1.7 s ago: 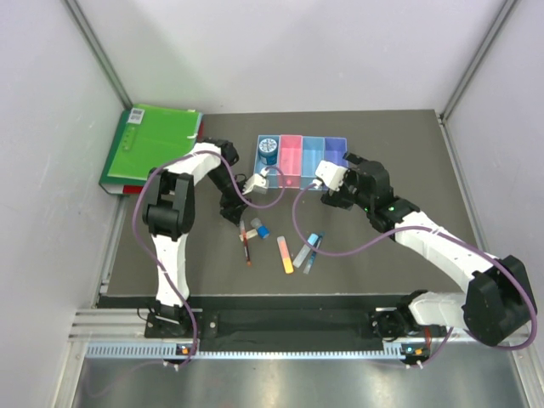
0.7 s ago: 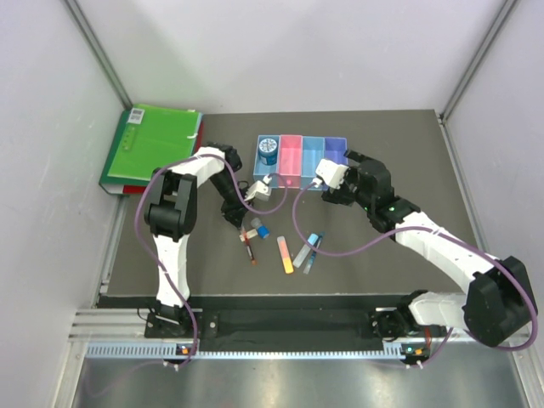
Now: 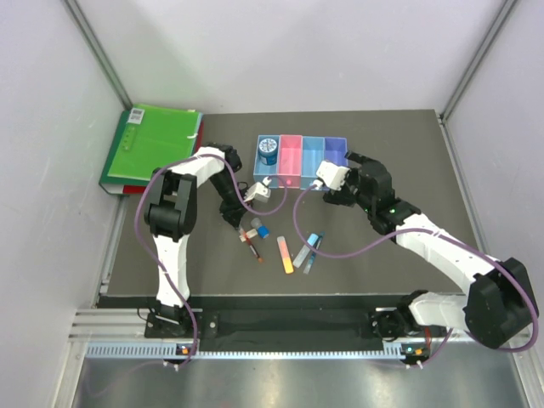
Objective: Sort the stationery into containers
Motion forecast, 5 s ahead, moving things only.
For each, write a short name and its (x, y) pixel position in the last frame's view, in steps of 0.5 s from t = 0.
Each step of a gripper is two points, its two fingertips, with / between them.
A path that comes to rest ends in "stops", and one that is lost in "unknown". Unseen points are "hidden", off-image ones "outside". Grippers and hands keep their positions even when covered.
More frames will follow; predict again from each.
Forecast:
red pen: (251, 242) (261, 227) (263, 213) (265, 190) (274, 169) (297, 152) (306, 140) (311, 138) (310, 140) (309, 146) (306, 148)
blue and grey glue stick: (260, 228) (271, 219) (289, 208) (306, 204) (323, 202) (340, 202) (354, 207) hidden hidden hidden hidden
robot's left gripper: (240, 227)/(239, 230) (242, 219)/(242, 221) (244, 206)/(243, 208) (246, 173)/(246, 175) (256, 163)/(255, 165) (277, 142)/(276, 144) (286, 130)/(285, 133) (292, 126)/(291, 129) (292, 129)/(291, 131) (292, 135)/(290, 137) (290, 134)/(289, 137)
robot's right gripper: (343, 184)/(358, 157) (344, 186)/(360, 158) (345, 184)/(361, 157) (356, 169)/(377, 146) (386, 161)/(414, 143) (371, 193)/(392, 171) (368, 208)/(385, 184) (369, 216)/(384, 192) stops

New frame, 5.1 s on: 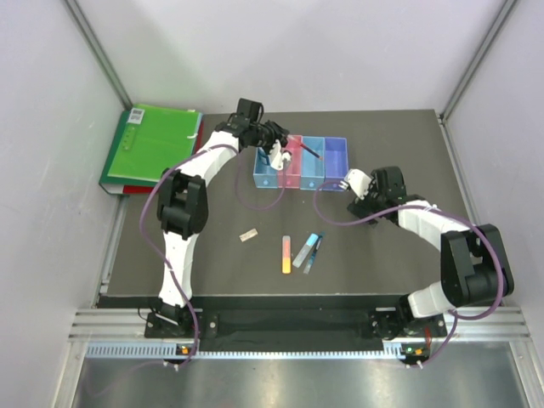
red pen: (305, 147) (304, 150) (306, 154) (309, 154) (313, 153) (312, 152) (305, 151) (307, 154) (312, 156) (312, 164) (312, 164)
robot's left gripper: (288, 134)/(287, 136) (289, 136)/(288, 138) (290, 142)/(289, 144) (295, 142)/(294, 144) (301, 134)/(300, 136) (296, 139)/(295, 141) (290, 134)/(290, 136) (292, 139)/(291, 140) (294, 133)/(292, 140) (295, 113)/(293, 123) (276, 95)/(281, 108)

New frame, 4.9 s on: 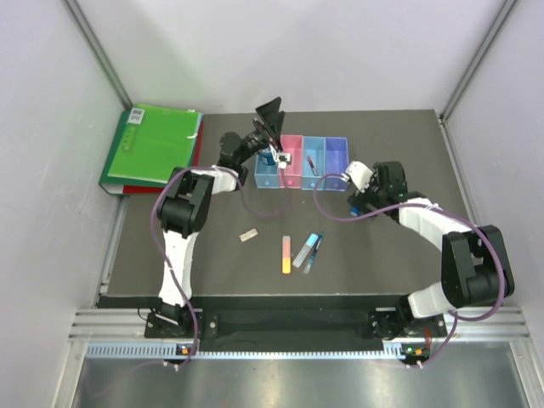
robot's left gripper: (280, 98)/(284, 111) (256, 88)/(267, 115) (260, 153)/(264, 181) (259, 186)/(259, 208) (255, 216)/(259, 232) (248, 226)/(254, 240) (248, 230)/(251, 236) (251, 223)/(251, 224) (261, 178)/(262, 180) (263, 165)/(264, 167) (268, 158)/(268, 160)
robot's right gripper: (368, 206)/(386, 183) (368, 198)/(388, 176) (348, 206)/(360, 179) (352, 212)/(362, 184) (355, 211)/(366, 183) (356, 210)/(367, 182) (356, 206)/(368, 178) (357, 205)/(369, 177) (359, 204)/(371, 176) (362, 203)/(374, 175) (365, 202)/(378, 175)

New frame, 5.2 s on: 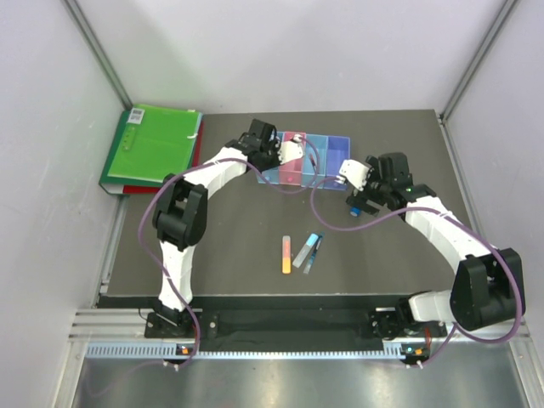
robot's left gripper: (269, 162)/(269, 164) (271, 165)/(271, 167) (270, 173)/(271, 175) (267, 161)/(269, 175) (262, 158)/(265, 172) (261, 155)/(265, 169) (267, 145)/(273, 160) (267, 142)/(273, 158) (263, 144)/(269, 160) stops
robot's right gripper: (366, 202)/(379, 175) (366, 202)/(380, 175) (366, 202)/(380, 175) (366, 202)/(380, 175) (366, 202)/(380, 175) (366, 202)/(379, 175) (366, 202)/(379, 175) (365, 219)/(373, 191) (362, 206)/(378, 183) (361, 189)/(382, 172) (360, 209)/(374, 187)

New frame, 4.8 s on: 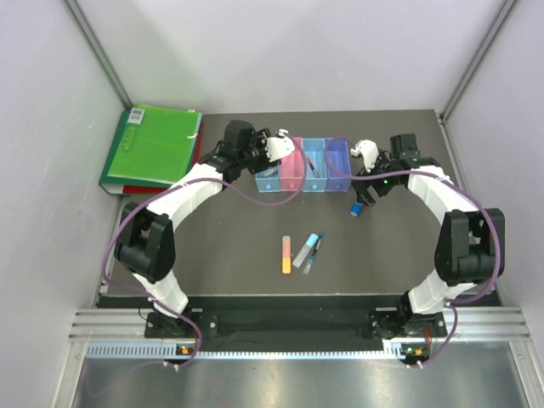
robot's right gripper: (358, 201)/(374, 182) (368, 210)/(377, 185) (378, 215)/(369, 188) (372, 220)/(358, 196) (369, 223)/(353, 202) (369, 218)/(354, 198) (371, 212)/(357, 192) (370, 210)/(358, 194) (370, 210)/(358, 194) (369, 210)/(358, 196) (368, 210)/(359, 200)

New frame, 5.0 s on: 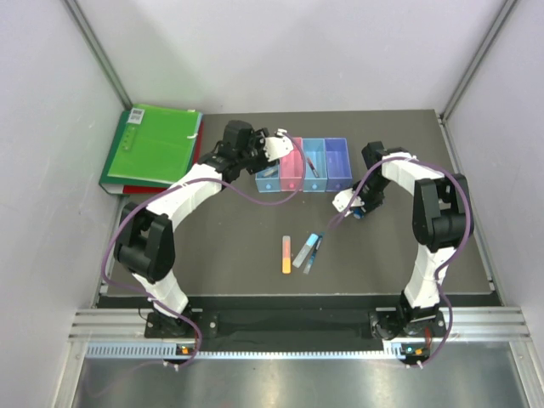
blue and grey glue stick: (358, 208) (357, 208) hidden hidden hidden (336, 153) (332, 159) (323, 173) hidden hidden hidden
robot's left gripper: (258, 144)/(265, 160) (259, 145)/(266, 161) (260, 145)/(267, 161) (263, 147)/(270, 162) (276, 153)/(283, 168) (288, 149)/(296, 164) (308, 158)/(313, 176) (314, 159)/(318, 177) (315, 161)/(318, 178) (316, 165)/(318, 178) (316, 167)/(318, 176)
robot's right gripper: (368, 210)/(359, 200) (365, 209)/(359, 202) (359, 212)/(353, 204) (353, 192)/(349, 184) (348, 169)/(349, 159) (342, 157)/(346, 148) (336, 161)/(340, 152) (328, 171)/(330, 161) (324, 174)/(326, 164) stops

